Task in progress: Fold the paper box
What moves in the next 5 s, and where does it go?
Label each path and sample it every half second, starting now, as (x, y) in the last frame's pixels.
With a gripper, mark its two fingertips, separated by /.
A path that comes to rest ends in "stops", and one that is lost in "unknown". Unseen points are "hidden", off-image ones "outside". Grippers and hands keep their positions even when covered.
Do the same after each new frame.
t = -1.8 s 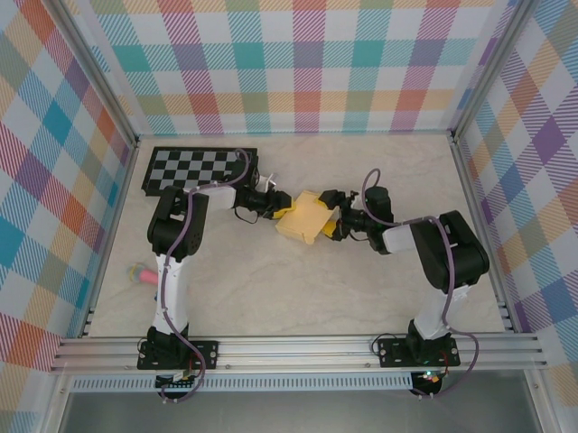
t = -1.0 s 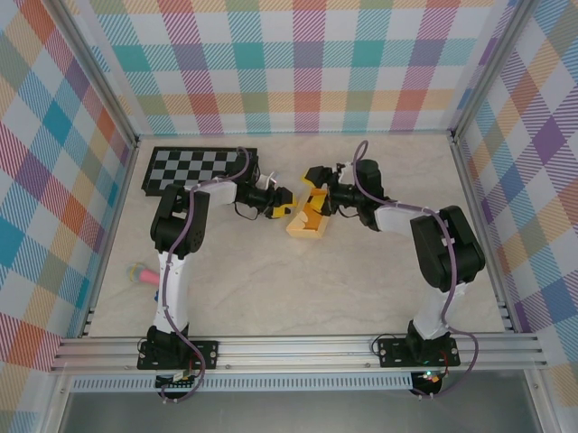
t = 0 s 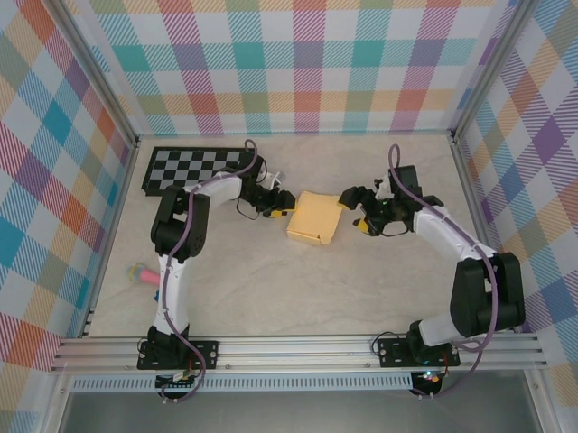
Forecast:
yellow paper box: (315, 217) (319, 219) (318, 217) (315, 220) (312, 225) (309, 231) (307, 236) (307, 237) (307, 237) (307, 240) (309, 242)
robot's left gripper: (287, 214)/(296, 210) (290, 214)/(301, 211) (288, 204)/(300, 200) (305, 176)/(311, 194) (307, 201)/(312, 225) (304, 189)/(307, 204) (303, 203)/(304, 212) (303, 210)/(303, 215) (304, 214)/(304, 214) (305, 217)/(305, 218) (306, 223)/(306, 223)
robot's right gripper: (338, 204)/(353, 222) (337, 221)/(343, 229) (334, 220)/(335, 222) (331, 224)/(331, 224) (331, 228)/(331, 228) (327, 235)/(327, 235) (327, 236)/(327, 236) (326, 237)/(326, 237) (326, 237)/(326, 237) (326, 239)/(326, 239) (324, 234)/(330, 237)

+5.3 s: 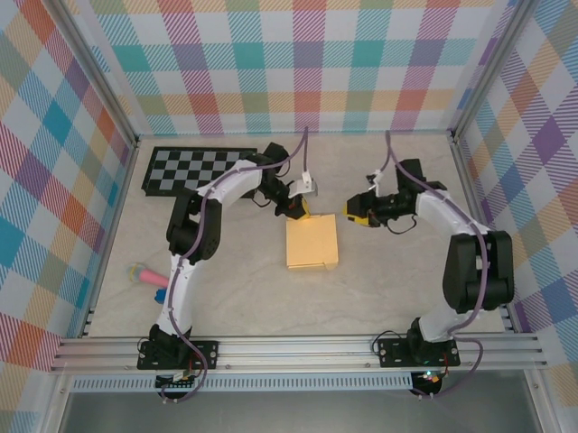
yellow paper box: (312, 242) (323, 220) (325, 213) (328, 214) (329, 228) (329, 230) (330, 229) (330, 228) (330, 227) (332, 230) (333, 233)
robot's left gripper: (307, 216)/(307, 216) (315, 192)/(315, 192) (317, 190)/(317, 190) (315, 182)/(317, 192) (287, 184)/(295, 194) (289, 209)/(297, 220) (304, 224)/(311, 239) (309, 233)/(319, 256) (322, 227)/(327, 240) (324, 229)/(328, 242) (318, 230)/(320, 243)
robot's right gripper: (342, 213)/(349, 218) (347, 205)/(356, 220) (327, 213)/(336, 225) (324, 216)/(332, 222) (324, 231)/(338, 239) (327, 232)/(341, 246) (330, 228)/(339, 241) (325, 229)/(333, 241) (322, 223)/(330, 238) (355, 213)/(369, 235) (350, 203)/(366, 209)

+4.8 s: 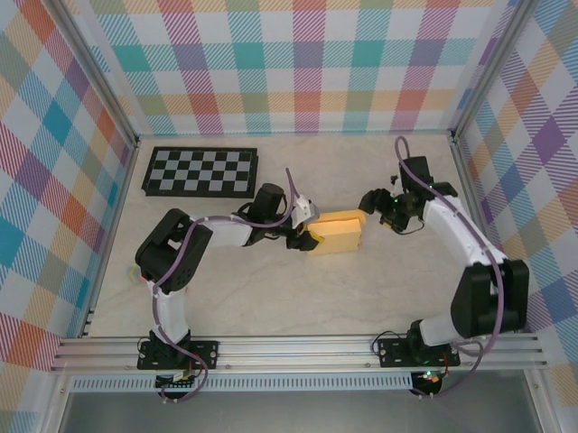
yellow paper box: (333, 232) (331, 235) (331, 235) (329, 236) (328, 236) (328, 236) (328, 236) (327, 236) stops
robot's left gripper: (320, 227)/(323, 240) (317, 232)/(318, 246) (315, 232)/(316, 245) (314, 231)/(315, 245) (314, 231)/(315, 245) (314, 232)/(315, 245) (314, 233)/(314, 246) (313, 231)/(314, 245) (312, 229)/(313, 245) (303, 216)/(307, 242) (291, 205)/(298, 232)
robot's right gripper: (361, 209)/(379, 221) (345, 202)/(356, 206) (346, 213)/(360, 219) (345, 217)/(355, 223) (345, 224)/(357, 231) (345, 213)/(359, 220) (344, 214)/(356, 220) (344, 220)/(353, 225) (346, 221)/(351, 224) stops

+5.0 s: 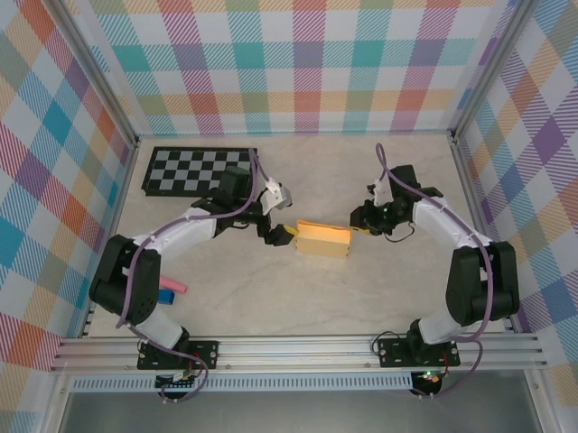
robot's left gripper: (291, 205)/(297, 232) (250, 178)/(277, 177) (271, 221)/(296, 209) (279, 230)/(302, 215) (282, 231)/(303, 215) (283, 232)/(303, 218) (280, 237)/(300, 225) (277, 235)/(298, 225) (275, 234)/(297, 232) (282, 244)/(303, 244) (284, 242)/(304, 242)
robot's right gripper: (349, 225)/(354, 227) (352, 219)/(359, 223) (354, 221)/(366, 233) (353, 224)/(362, 245) (344, 222)/(353, 249) (338, 227)/(345, 250) (337, 230)/(341, 247) (342, 232)/(346, 247) (345, 231)/(348, 245) (345, 231)/(348, 245) (363, 228)/(372, 243)

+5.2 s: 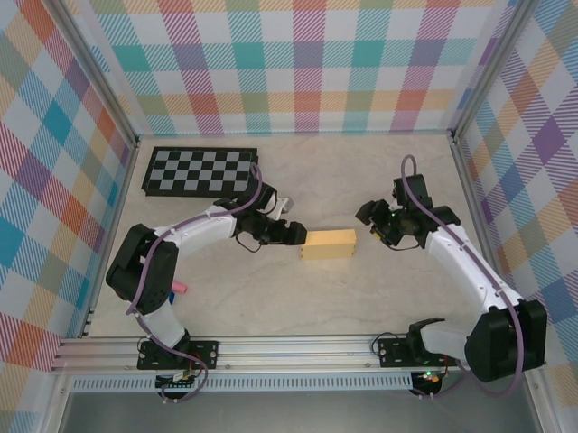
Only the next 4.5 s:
yellow paper box: (328, 244) (328, 244) (329, 244) (328, 251) (328, 257) (327, 263) stops
robot's left gripper: (285, 242)/(304, 242) (285, 241)/(305, 241) (285, 240)/(305, 241) (285, 240)/(305, 240) (281, 242)/(301, 249) (272, 249)/(293, 260) (223, 183)/(257, 191) (200, 229)/(230, 236) (188, 216)/(218, 216) (189, 216)/(218, 216)
robot's right gripper: (359, 218)/(371, 230) (350, 238)/(362, 247) (356, 228)/(367, 237) (358, 237)/(368, 246) (354, 222)/(368, 243) (348, 223)/(357, 252) (367, 186)/(397, 187) (366, 226)/(396, 219) (384, 210)/(414, 211) (382, 207)/(412, 207)

